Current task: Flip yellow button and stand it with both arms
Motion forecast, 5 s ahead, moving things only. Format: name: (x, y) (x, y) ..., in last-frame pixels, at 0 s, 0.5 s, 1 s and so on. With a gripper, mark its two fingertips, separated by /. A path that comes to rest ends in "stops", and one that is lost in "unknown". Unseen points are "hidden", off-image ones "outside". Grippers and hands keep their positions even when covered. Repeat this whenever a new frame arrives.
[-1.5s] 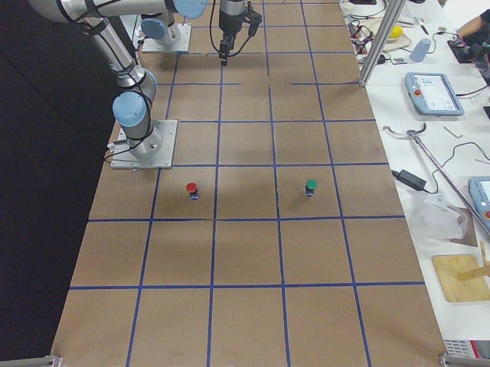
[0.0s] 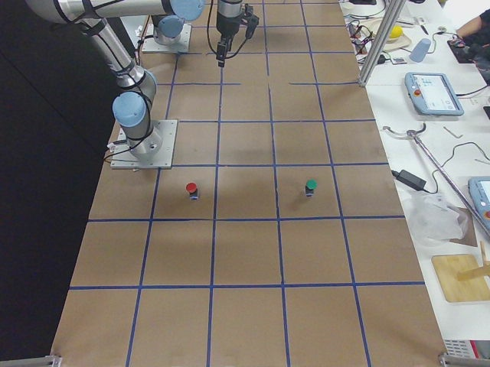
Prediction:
left gripper: (221, 67)/(221, 62) (221, 67)/(221, 62) (220, 67)/(220, 62) (220, 67)/(220, 63) (234, 64)/(233, 60) (248, 61)/(245, 58) (251, 56)/(249, 52) (255, 50)/(252, 47) (258, 46)/(255, 43) stops

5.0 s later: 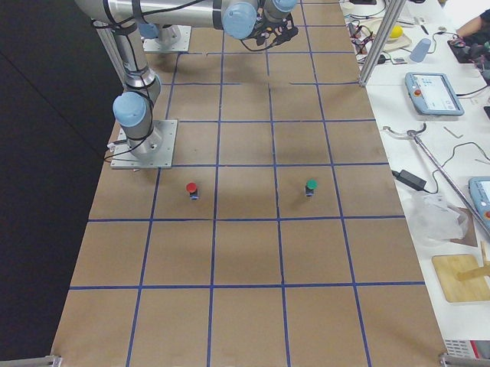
yellow push button: hidden hidden hidden hidden hidden (259, 84) (261, 105) (262, 134) (261, 154) (261, 174) (258, 185)
left gripper: (260, 44)/(257, 42) (259, 44)/(257, 42) (259, 44)/(257, 41) (259, 51)/(257, 48) (260, 64)/(258, 62) (261, 77)/(258, 75) (265, 104)/(260, 102) (266, 134)/(262, 131) (265, 154)/(261, 151) (263, 174)/(259, 171) (260, 186)/(257, 183)

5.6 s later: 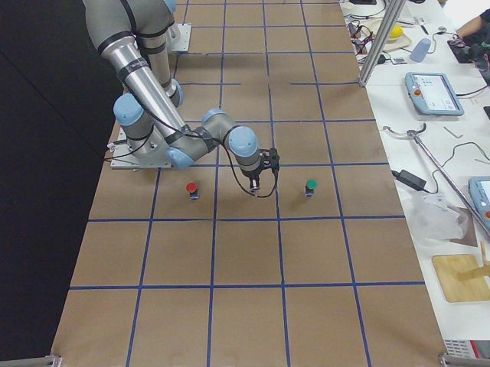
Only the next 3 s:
left gripper: (255, 189)/(253, 186) (255, 189)/(253, 186) (255, 191)/(253, 186) (254, 189)/(253, 182) (252, 172)/(252, 165) (255, 142)/(255, 136) (258, 111)/(258, 106)

